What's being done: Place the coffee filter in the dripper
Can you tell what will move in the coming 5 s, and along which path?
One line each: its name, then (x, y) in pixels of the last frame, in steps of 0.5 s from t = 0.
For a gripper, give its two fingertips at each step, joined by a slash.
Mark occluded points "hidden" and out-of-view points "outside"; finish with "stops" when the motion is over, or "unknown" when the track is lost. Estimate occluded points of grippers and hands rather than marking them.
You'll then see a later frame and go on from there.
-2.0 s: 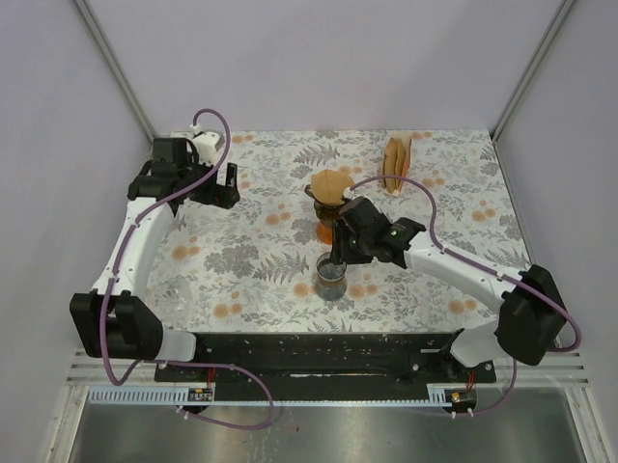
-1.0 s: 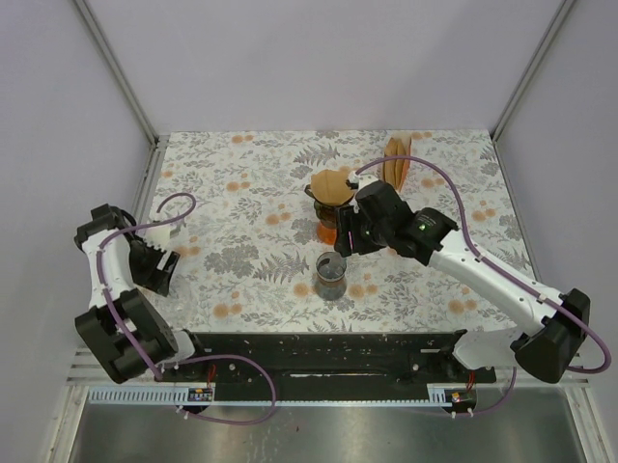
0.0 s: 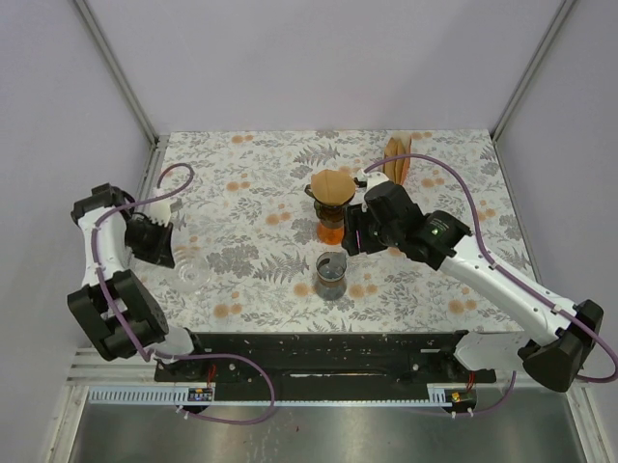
clear glass dripper: (187, 270) (246, 256) (310, 255) (327, 259) (332, 263) (333, 261) stops
robot's left gripper: (173, 265)/(174, 265) (228, 230)/(229, 230) (300, 237)/(300, 237) (323, 241)/(324, 241) (324, 242)/(326, 246) (328, 226)/(334, 246) (309, 208)/(320, 233) (208, 183)/(239, 196) (196, 198)/(227, 201) (199, 201)/(230, 204) (201, 204)/(232, 207)
robot's right gripper: (343, 243)/(363, 238) (356, 236)/(381, 231) (383, 233)/(410, 232) (388, 237)/(416, 235) (386, 240)/(413, 238) (383, 242)/(411, 239) (397, 214)/(414, 214) (403, 165)/(418, 165) (402, 154)/(410, 153) (396, 157)/(402, 156) (395, 160)/(402, 159)

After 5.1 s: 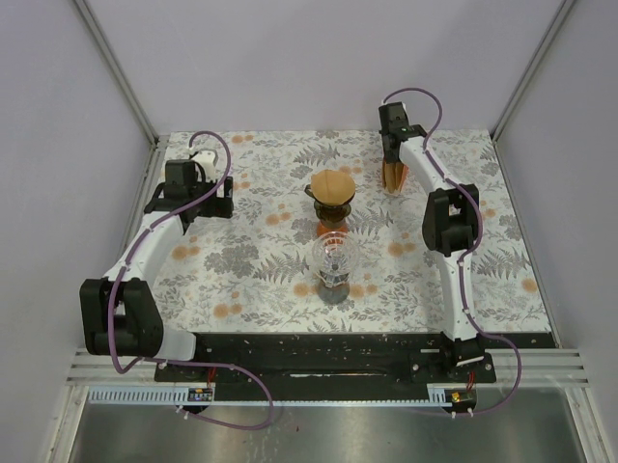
brown paper coffee filter: (390, 165) (390, 167) (386, 161) (381, 155) (349, 165) (314, 177) (307, 176) (300, 174) (297, 174) (298, 176) (327, 178)
robot's left gripper: (202, 204)/(232, 207) (202, 202)/(232, 205) (203, 202)/(233, 206) (214, 175)/(242, 186) (289, 157)/(318, 186) (282, 156)/(315, 178) (279, 153)/(304, 168) (290, 166)/(290, 166) (290, 171)/(290, 171) (279, 164)/(279, 164) (268, 164)/(298, 188)
robot's right gripper: (396, 160)/(402, 159) (400, 161)/(400, 161) (405, 140)/(405, 140) (397, 144)/(397, 144) (339, 175)/(339, 175) (315, 177)/(315, 177) (309, 172)/(309, 172) (312, 169)/(312, 169) (300, 172)/(312, 169) (318, 171)/(318, 171) (334, 178)/(334, 178)

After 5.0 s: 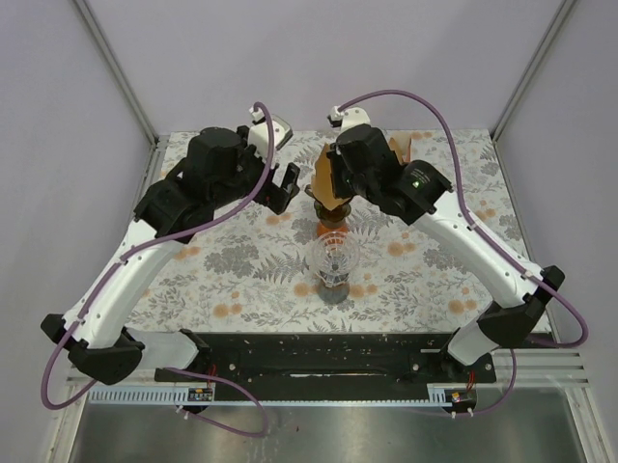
brown paper coffee filter: (327, 178) (340, 205) (336, 228) (343, 242) (340, 247) (338, 247) (338, 245) (333, 246) (333, 248) stops
robot's left gripper: (268, 164)/(298, 188) (257, 171)/(289, 198) (281, 200)/(308, 218) (312, 216)/(335, 231) (322, 226)/(328, 230) (325, 230)/(325, 230) (323, 234)/(323, 234) (319, 236)/(319, 236) (316, 236)/(316, 236) (315, 237)/(315, 237) (305, 229)/(315, 233)
robot's right gripper: (334, 178)/(334, 178) (344, 209)/(344, 209) (342, 236)/(342, 236) (347, 249)/(347, 249) (347, 252)/(347, 252) (343, 243)/(357, 239) (351, 237)/(360, 234) (344, 252)/(344, 252) (342, 255)/(342, 255) (336, 260)/(336, 260) (335, 266)/(335, 266)

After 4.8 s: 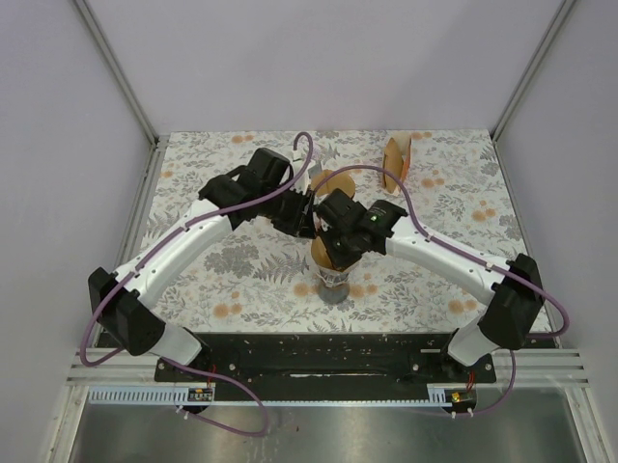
robot's left gripper: (310, 233)/(316, 235) (304, 240)/(316, 244) (305, 244)/(316, 247) (307, 245)/(318, 247) (317, 248)/(320, 248) stops
robot's right gripper: (335, 265)/(335, 265) (335, 267)/(335, 267) (334, 266)/(334, 266) (334, 267)/(334, 267) (334, 267)/(334, 267) (334, 266)/(334, 266) (332, 262)/(332, 262) (326, 253)/(326, 253) (342, 229)/(359, 223) (348, 251)/(358, 248) (351, 250)/(356, 249)

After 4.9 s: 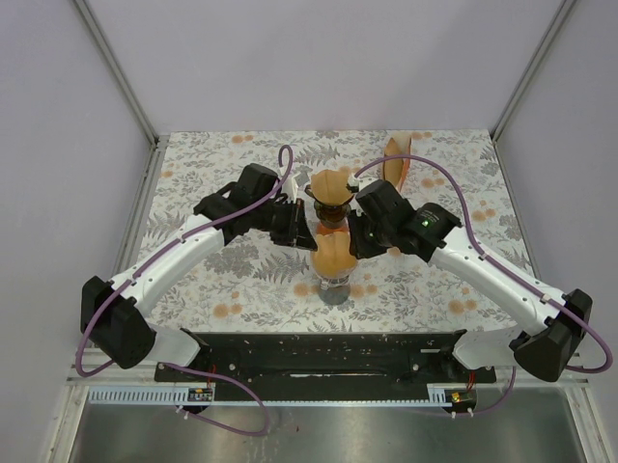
robot's right gripper: (351, 251)/(356, 249) (346, 252)/(360, 248) (343, 247)/(358, 243) (345, 253)/(359, 249) (343, 260)/(355, 256) (340, 258)/(350, 255) (340, 256)/(346, 254) (336, 256)/(349, 251) (332, 255)/(352, 243) (324, 251)/(345, 234) (324, 242)/(328, 238)

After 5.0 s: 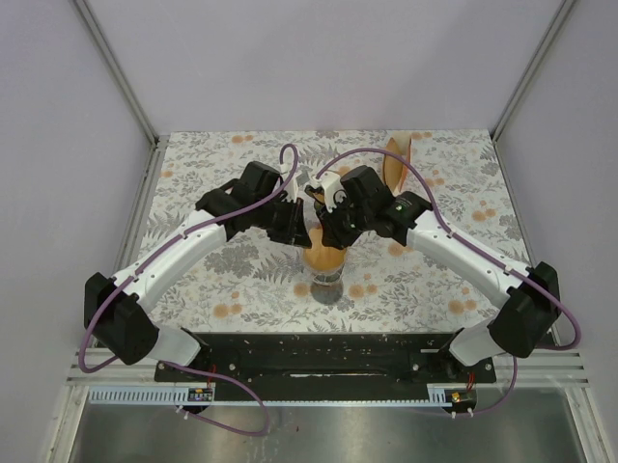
robot's left gripper: (310, 245)/(311, 245) (309, 243)/(310, 244) (309, 243)/(311, 244) (309, 243)/(311, 243) (307, 239)/(316, 240) (305, 237)/(318, 240) (304, 240)/(316, 243) (303, 241)/(315, 245) (303, 233)/(321, 238) (299, 221)/(320, 227) (267, 204)/(290, 207)
robot's right gripper: (324, 242)/(327, 238) (324, 240)/(326, 237) (325, 241)/(326, 241) (323, 250)/(333, 238) (323, 250)/(338, 234) (326, 249)/(344, 229) (333, 250)/(354, 234) (331, 251)/(352, 236) (327, 245)/(348, 229) (328, 232)/(350, 215) (340, 216)/(340, 216)

